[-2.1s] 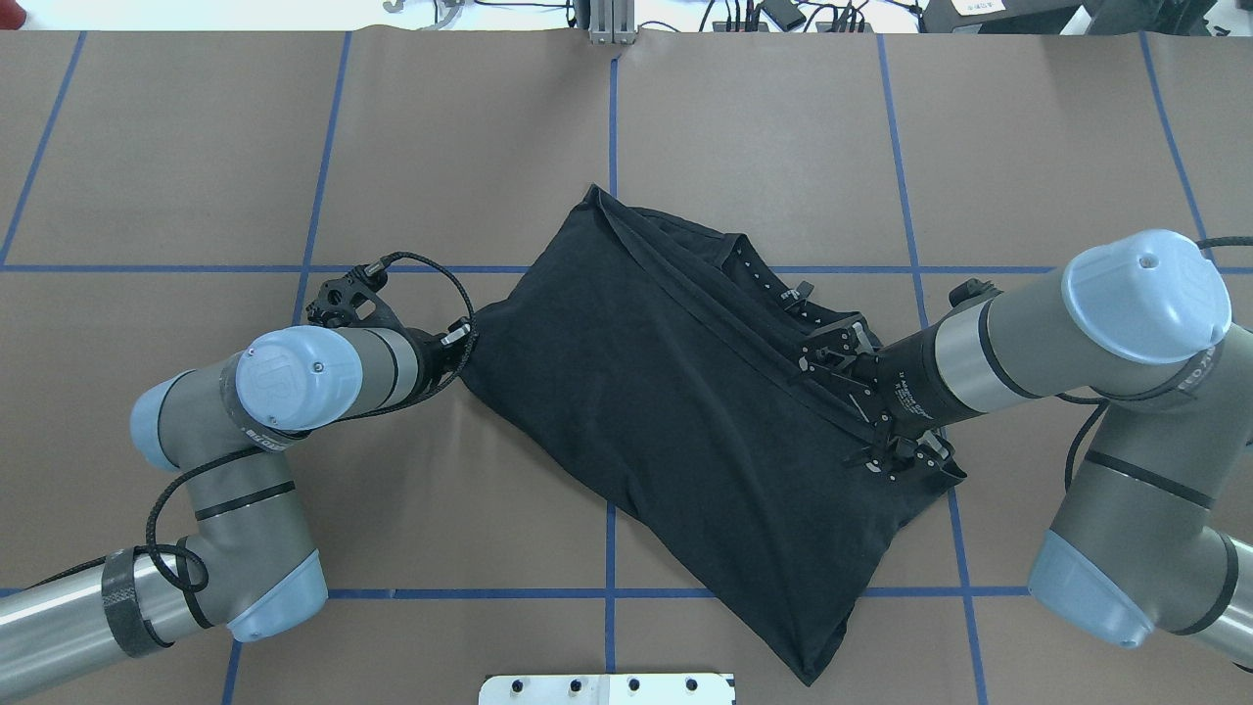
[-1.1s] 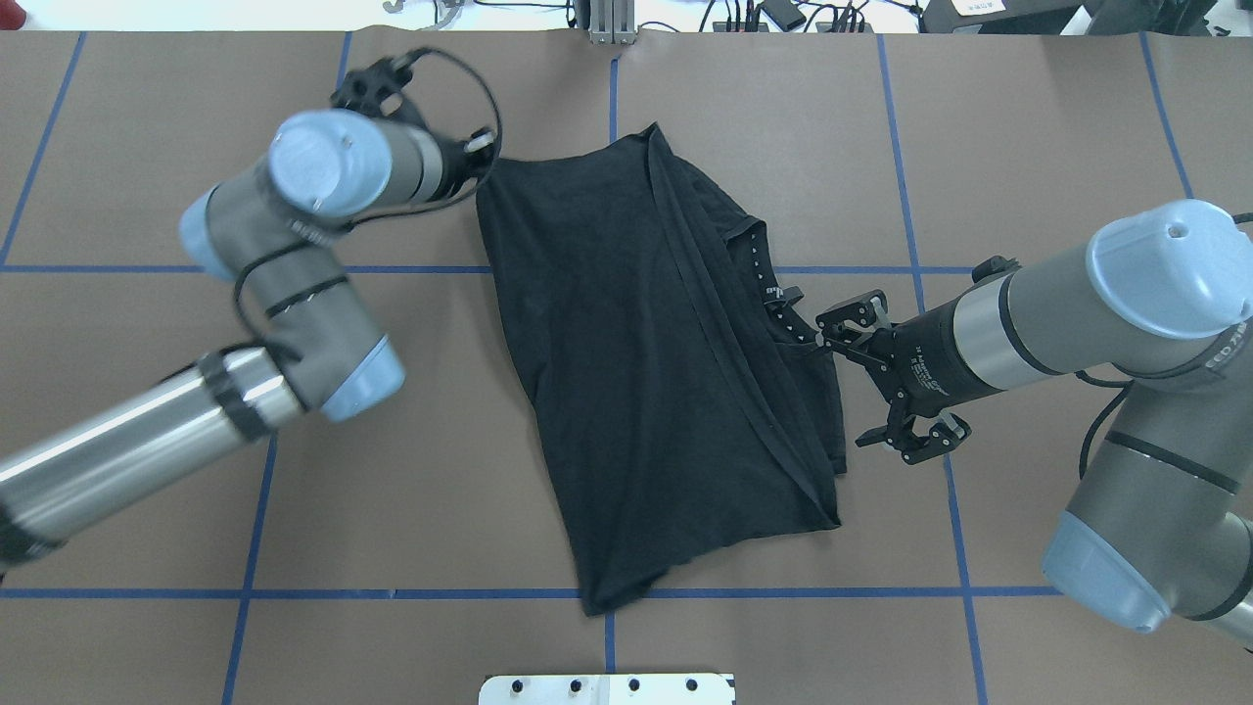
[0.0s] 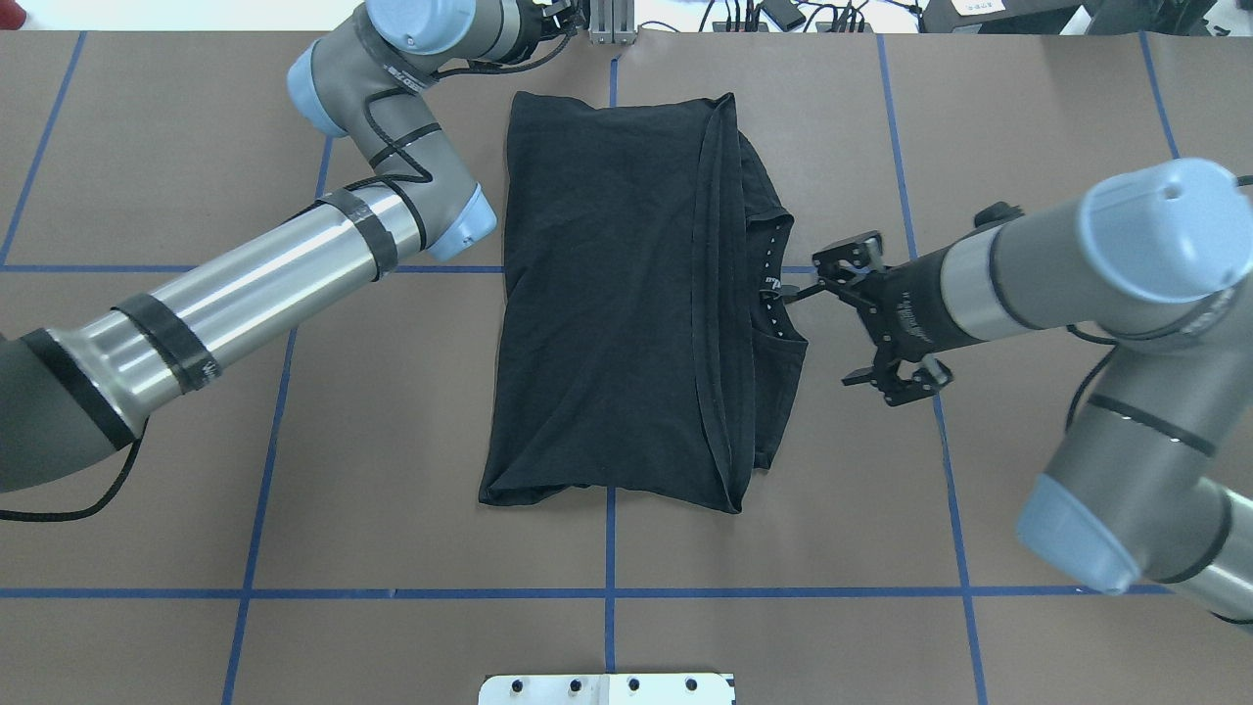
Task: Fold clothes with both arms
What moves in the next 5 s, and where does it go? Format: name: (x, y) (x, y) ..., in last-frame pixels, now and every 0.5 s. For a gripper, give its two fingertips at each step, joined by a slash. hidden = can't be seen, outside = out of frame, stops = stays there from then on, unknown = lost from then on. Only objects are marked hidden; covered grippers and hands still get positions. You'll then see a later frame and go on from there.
black t-shirt: (636, 302) (636, 302) (636, 302) (636, 302) (636, 302) (636, 302) (653, 322) (668, 341) stops
robot's left gripper: (510, 66)/(564, 40) (405, 146)/(466, 117) (361, 180)/(421, 151) (354, 184)/(414, 155) (353, 187)/(413, 158) (354, 187)/(414, 158) (355, 186)/(415, 157) (356, 187)/(415, 156) (356, 187)/(415, 155) (356, 179)/(415, 146) (356, 167)/(416, 134)
robot's right gripper: (758, 309)/(804, 381) (687, 378)/(760, 411) (702, 450)/(755, 443) (703, 464)/(732, 454) (711, 468)/(727, 462) (724, 451)/(724, 451) (813, 505)/(813, 505) (817, 509)/(822, 509) (783, 482)/(847, 504) (773, 448)/(830, 509) (779, 442)/(817, 509)

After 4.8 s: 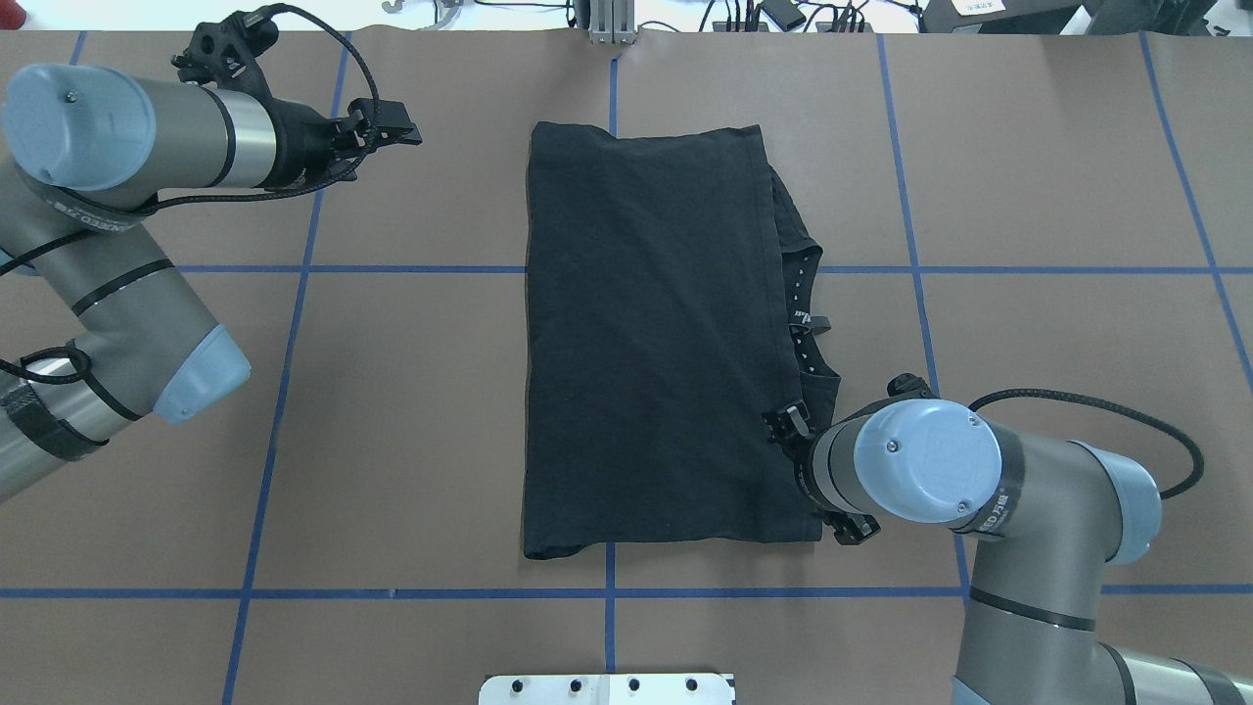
robot's right gripper: (777, 441)/(820, 510) (786, 446)/(821, 511) (789, 452)/(820, 511) (788, 457)/(820, 513) (784, 458)/(817, 514) (778, 461)/(810, 514) (773, 473)/(799, 516) (782, 483)/(798, 510) (795, 496)/(798, 501) (802, 488)/(805, 492) (798, 482)/(811, 503)

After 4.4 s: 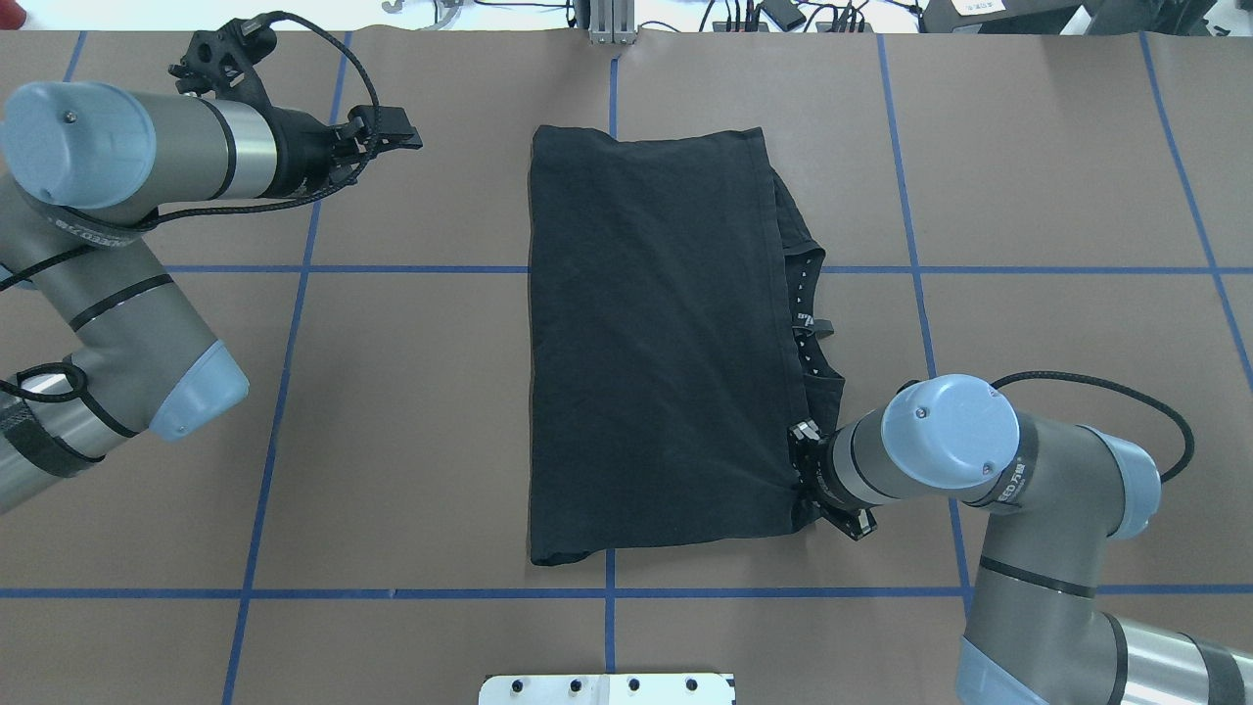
robot's left gripper: (356, 173)/(415, 140) (357, 175)/(417, 142) (358, 174)/(417, 142) (352, 179)/(411, 147) (348, 183)/(408, 150) (346, 183)/(406, 151) (368, 199)/(426, 161) (427, 317)/(474, 265) (461, 469)/(501, 414) (477, 529)/(517, 479) (482, 543)/(523, 495)

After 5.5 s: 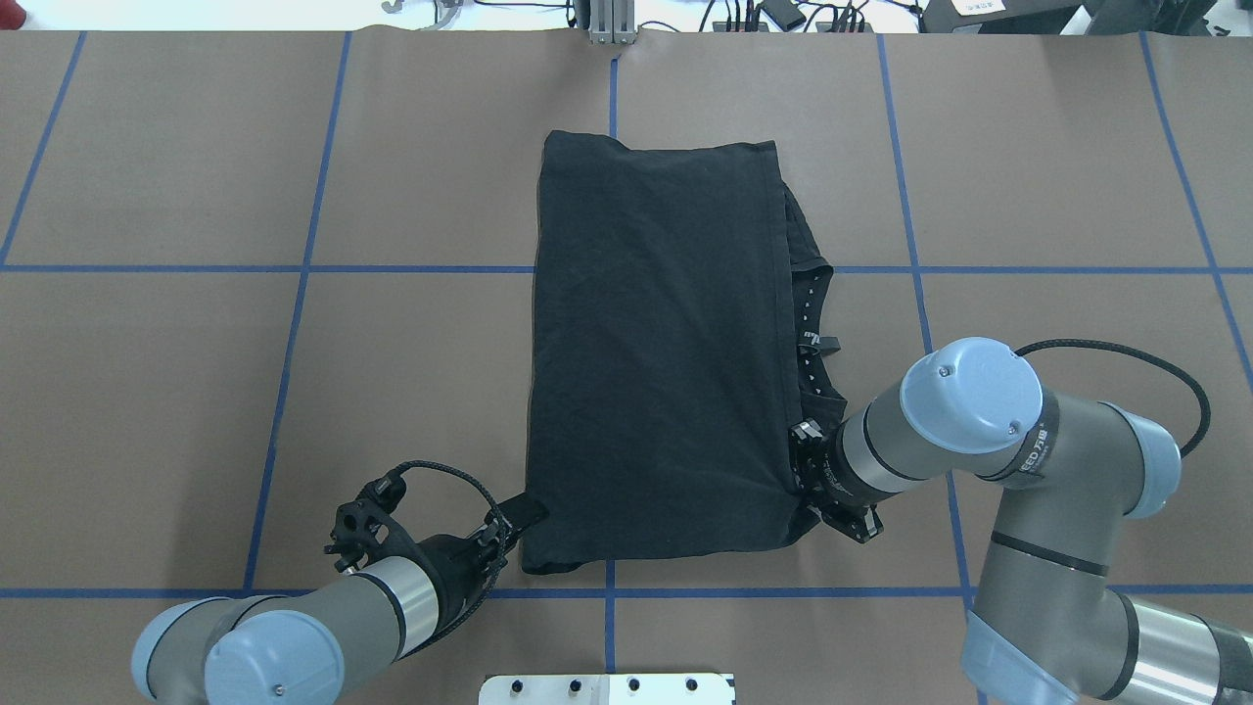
black t-shirt: (673, 351) (673, 351) (673, 351) (673, 351) (673, 351) (677, 366) (681, 388) (686, 400) (692, 369) (697, 339) (700, 317)
robot's left gripper: (502, 551)/(541, 507) (512, 558)/(550, 517) (521, 567)/(553, 533) (527, 564)/(551, 537) (540, 550)/(541, 549) (545, 546)/(546, 545) (534, 544)/(535, 543) (543, 545)/(544, 543) (566, 433)/(568, 431) (565, 305)/(566, 304) (575, 210)/(577, 208)
robot's right gripper: (799, 498)/(802, 503) (798, 499)/(801, 504) (798, 499)/(801, 504) (798, 498)/(802, 502) (798, 498)/(801, 502) (796, 500)/(799, 505) (809, 526)/(812, 531) (830, 536)/(834, 542) (826, 440)/(829, 446) (817, 325)/(820, 330) (806, 234)/(809, 239)

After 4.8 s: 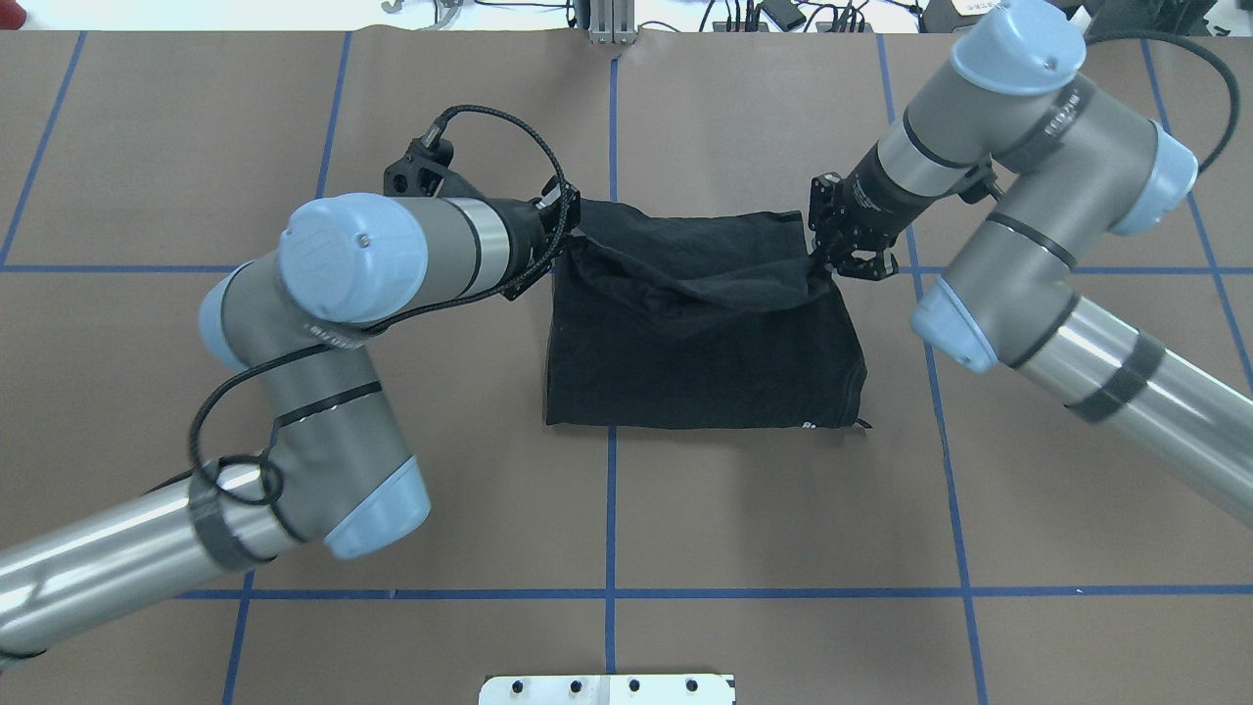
robot's left gripper: (574, 236)/(575, 234) (557, 179)/(582, 149) (536, 172)/(584, 118) (426, 182)/(484, 147) (195, 200)/(264, 206) outside outside outside outside outside outside
robot's right gripper: (810, 266)/(813, 270) (784, 164)/(811, 195) (792, 113)/(838, 162) (891, 106)/(951, 145) (1066, 132)/(1139, 154) (1247, 200)/outside outside outside outside outside outside

